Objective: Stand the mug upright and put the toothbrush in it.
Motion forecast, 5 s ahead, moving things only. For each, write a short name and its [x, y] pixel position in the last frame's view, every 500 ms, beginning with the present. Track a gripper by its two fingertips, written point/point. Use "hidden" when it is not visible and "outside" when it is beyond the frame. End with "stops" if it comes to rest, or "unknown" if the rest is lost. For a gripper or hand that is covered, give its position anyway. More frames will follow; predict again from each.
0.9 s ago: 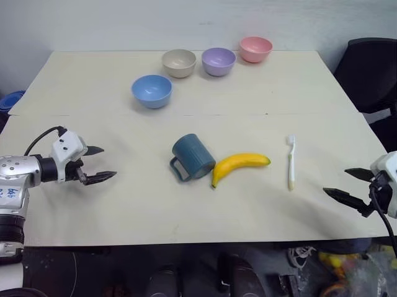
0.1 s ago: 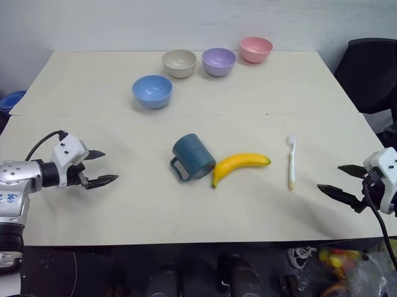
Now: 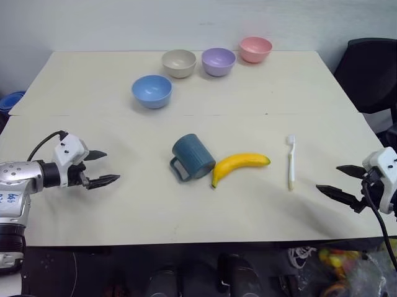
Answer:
dark teal mug: [193, 157] [192, 157] [192, 157] [193, 157] [198, 156] [196, 156] [200, 156] [203, 155] [204, 156] [204, 156] [198, 156]
yellow banana: [238, 165] [238, 164] [237, 164] [277, 163] [346, 161] [359, 174] [356, 182] [354, 183] [355, 184] [357, 186] [354, 184]
white toothbrush: [292, 162] [291, 162] [290, 162] [292, 162] [298, 164] [296, 163] [300, 167] [301, 167] [303, 168] [304, 169] [300, 167]
left gripper: [107, 154]/[120, 176] [138, 145]/[146, 173] [169, 136]/[171, 170] [179, 137]/[180, 172] [186, 137]/[186, 172] [181, 136]/[185, 166] [171, 160]/[174, 168] [182, 158]/[183, 161] [189, 158]/[190, 161] [188, 160]/[188, 164] [184, 151]/[184, 156]
right gripper: [336, 168]/[316, 186] [292, 158]/[282, 179] [249, 149]/[248, 172] [282, 155]/[279, 171] [355, 166]/[345, 174] [363, 172]/[349, 179] [288, 157]/[277, 185] [260, 149]/[251, 184] [257, 148]/[246, 183] [262, 144]/[248, 179] [264, 147]/[249, 180]

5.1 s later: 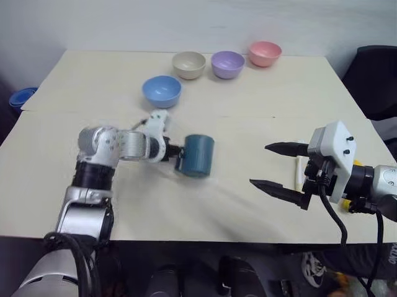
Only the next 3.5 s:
dark teal mug: [197, 155] [202, 131] [198, 144] [194, 144] [188, 144] [184, 144] [180, 144] [176, 145]
yellow banana: [353, 183] [359, 185] [359, 185] [355, 181] [351, 177] [348, 174] [344, 172] [340, 170]
white toothbrush: [299, 166] [304, 168] [304, 168] [299, 165] [294, 162] [270, 152] [219, 130] [168, 108]
left gripper: [183, 149]/[183, 153] [182, 114]/[184, 119] [174, 132]/[185, 142] [168, 127]/[177, 146] [174, 126]/[175, 153] [166, 122]/[167, 150] [142, 113]/[148, 138] [118, 103]/[129, 125]
right gripper: [264, 147]/[249, 180] [276, 145]/[260, 171] [283, 152]/[264, 174] [287, 151]/[272, 165] [288, 152]/[280, 158] [266, 143]/[261, 147] [216, 118]/[208, 122] [166, 92]/[154, 97]

